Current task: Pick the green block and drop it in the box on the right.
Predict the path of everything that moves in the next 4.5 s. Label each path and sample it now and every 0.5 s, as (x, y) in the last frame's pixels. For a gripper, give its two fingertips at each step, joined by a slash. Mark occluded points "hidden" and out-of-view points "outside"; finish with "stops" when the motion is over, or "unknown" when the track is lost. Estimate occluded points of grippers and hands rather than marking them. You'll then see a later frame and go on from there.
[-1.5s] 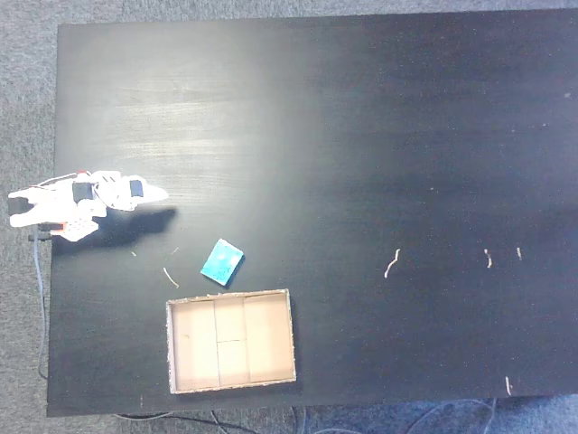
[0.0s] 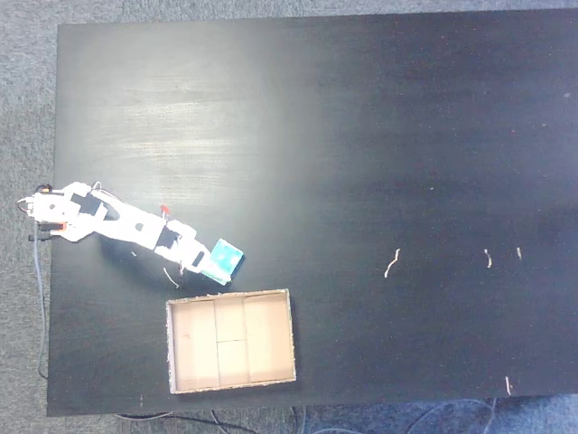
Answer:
blue-green block: (222, 262) (222, 262) (217, 259) (210, 273) (222, 346) (235, 358) stops
gripper: (202, 255)/(180, 284) (208, 254)/(186, 282) (211, 254)/(202, 267) (214, 272)/(203, 286) (224, 340)/(211, 351) (225, 287)/(218, 297) (166, 176)/(166, 176) (167, 181)/(167, 181) stops

